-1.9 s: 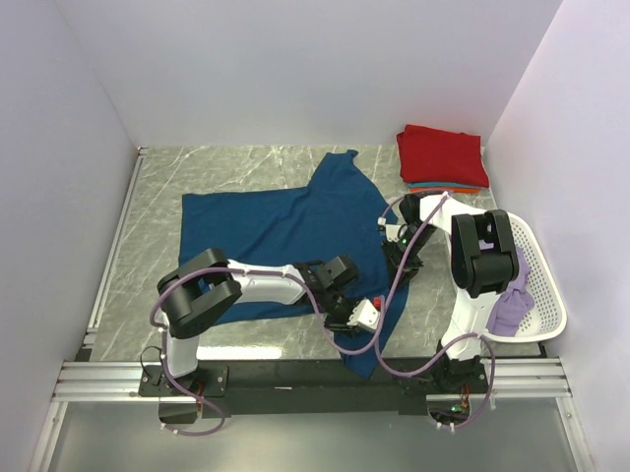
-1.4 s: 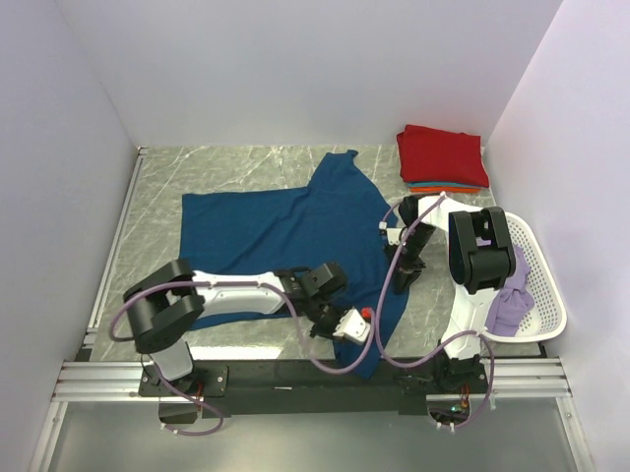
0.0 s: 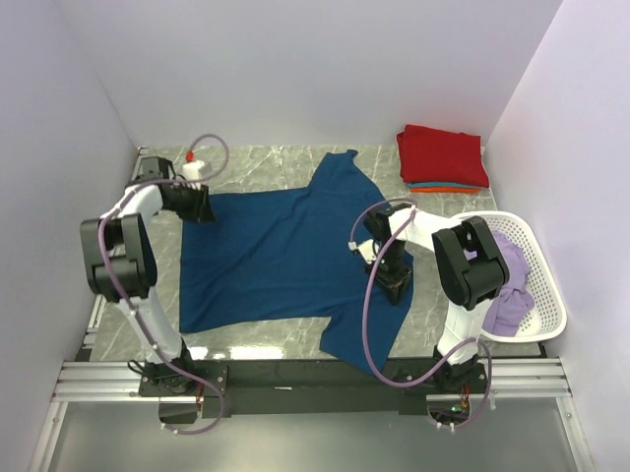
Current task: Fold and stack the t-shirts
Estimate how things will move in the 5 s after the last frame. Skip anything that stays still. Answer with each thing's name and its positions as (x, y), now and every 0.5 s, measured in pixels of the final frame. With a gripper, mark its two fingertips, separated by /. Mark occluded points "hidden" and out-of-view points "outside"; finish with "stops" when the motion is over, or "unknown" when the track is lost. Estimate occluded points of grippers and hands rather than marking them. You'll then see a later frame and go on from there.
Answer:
dark blue t-shirt: (303, 256) (301, 251) stops
robot's left gripper: (211, 218)/(217, 219) (199, 194)/(204, 194) (183, 184)/(193, 184) (168, 226)/(179, 233) (181, 294)/(192, 305) (178, 300)/(189, 311) (171, 305)/(178, 314) (172, 300)/(177, 315) (183, 308)/(185, 316) (181, 314)/(181, 314) (179, 308)/(181, 316)
robot's right gripper: (393, 303)/(397, 300) (395, 302)/(398, 300) (374, 271)/(382, 264) (393, 307)/(398, 297) (384, 322)/(388, 310) (379, 322)/(383, 311) (382, 318)/(382, 318) (384, 318)/(384, 318) (385, 318)/(385, 318) (388, 318)/(388, 318) (387, 301)/(387, 301)

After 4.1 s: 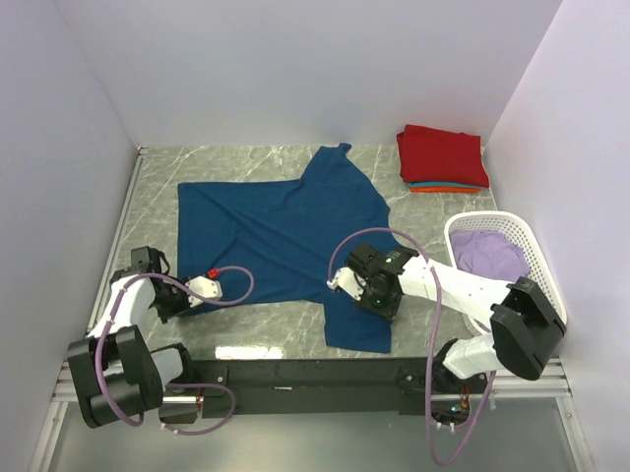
dark blue t-shirt: (298, 245) (298, 246) (298, 247) (298, 247) (298, 247) (298, 242) (297, 237) (296, 233) (296, 229) stops
robot's left gripper: (183, 311)/(184, 313) (180, 311)/(180, 311) (180, 308)/(183, 321) (191, 312)/(190, 323) (189, 314)/(189, 317) (190, 310)/(190, 310) (192, 300)/(192, 300) (189, 283)/(189, 283) (188, 263)/(188, 263) (188, 258)/(188, 258) (188, 251)/(188, 251)
robot's right gripper: (386, 318)/(386, 318) (388, 317)/(388, 317) (388, 301)/(388, 301) (390, 300)/(390, 300) (392, 299)/(392, 299) (391, 289)/(391, 289) (392, 266)/(392, 266) (384, 237)/(384, 237) (376, 218)/(376, 218) (373, 211)/(373, 211) (369, 207)/(369, 207)

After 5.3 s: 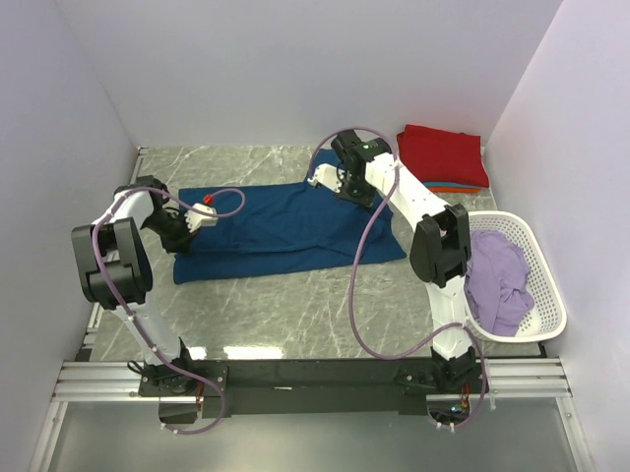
dark blue t-shirt: (295, 223) (295, 222) (295, 221) (295, 221) (295, 221) (295, 221) (295, 221) (295, 222) (295, 228) (297, 237) (299, 245)
robot's left gripper: (189, 252)/(189, 252) (189, 249)/(189, 249) (189, 247)/(189, 247) (168, 240)/(175, 246) (174, 274)/(184, 273) (177, 269)/(187, 266) (179, 266)/(186, 263) (183, 263)/(183, 263) (180, 276)/(180, 276) (181, 292)/(182, 291) (175, 233)/(186, 240)
robot's right gripper: (367, 206)/(367, 206) (368, 206)/(368, 206) (367, 203)/(367, 203) (382, 205)/(390, 194) (395, 232)/(407, 230) (390, 239)/(402, 238) (387, 240)/(398, 240) (395, 241)/(395, 241) (405, 261)/(405, 261) (412, 279)/(413, 279) (395, 241)/(404, 240)

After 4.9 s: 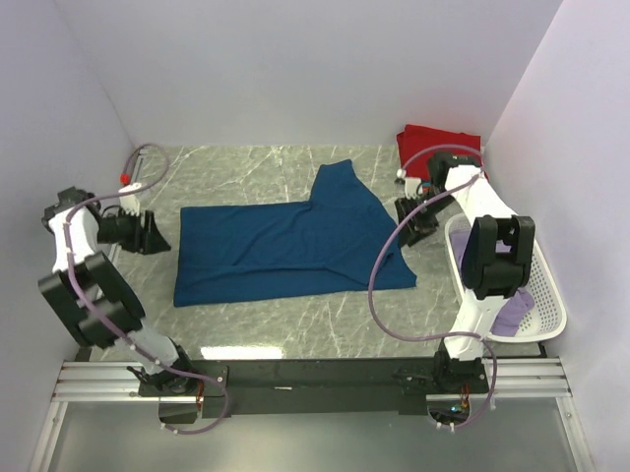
robot's left gripper: (160, 243)/(172, 247) (287, 245)/(288, 261) (356, 279)/(355, 284) (373, 277)/(371, 283) (371, 280)/(369, 287) (371, 279)/(369, 287) (367, 274)/(367, 274) (343, 239)/(343, 239) (315, 205)/(318, 209) (336, 228)/(337, 232) (354, 248)/(355, 251)
robot's right gripper: (399, 247)/(407, 246) (387, 250)/(395, 251) (398, 248)/(406, 251) (407, 247)/(415, 250) (409, 245)/(417, 249) (409, 246)/(417, 249) (409, 247)/(417, 251) (409, 247)/(417, 251) (405, 252)/(408, 254) (398, 257)/(398, 257) (394, 268)/(394, 268)

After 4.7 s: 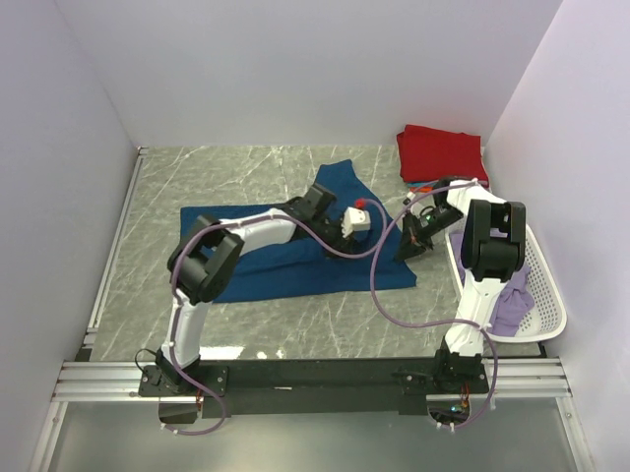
dark blue t-shirt: (299, 245) (299, 245) (299, 245) (300, 246) (301, 251) (301, 257) stops
robot's left gripper: (351, 255)/(352, 258) (344, 215)/(347, 219) (289, 216)/(294, 220) (211, 268)/(216, 270) (200, 291)/(206, 293) (181, 216)/(191, 219) (186, 212)/(195, 213) (186, 217)/(196, 217) (183, 214)/(193, 213) (178, 205)/(187, 204) (187, 212)/(194, 212)
robot's right gripper: (395, 260)/(395, 260) (395, 274)/(395, 274) (400, 269)/(400, 269) (386, 260)/(386, 260) (396, 280)/(396, 280) (370, 189)/(378, 187) (355, 182)/(369, 183) (345, 168)/(361, 174) (347, 179)/(347, 179) stops

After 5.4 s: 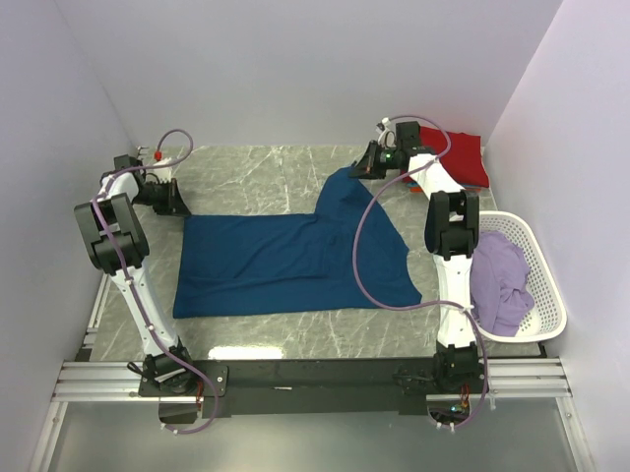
dark blue t-shirt: (301, 258) (301, 258) (301, 258) (300, 260) (299, 266) (298, 274) (298, 275) stops
robot's left gripper: (192, 214)/(192, 214) (191, 207)/(191, 207) (189, 209)/(189, 209) (185, 215)/(185, 215) (179, 230)/(179, 230) (178, 255)/(178, 255) (178, 258)/(178, 258) (175, 259)/(175, 259) (180, 285)/(181, 287) (182, 234)/(188, 246) (307, 231)/(307, 243)
robot's right gripper: (349, 176)/(349, 176) (351, 167)/(351, 167) (355, 177)/(355, 177) (359, 184)/(359, 184) (364, 207)/(364, 207) (369, 238)/(369, 238) (373, 246)/(373, 246) (380, 252)/(380, 252) (382, 275)/(382, 275) (379, 287)/(379, 287) (394, 269)/(398, 270)

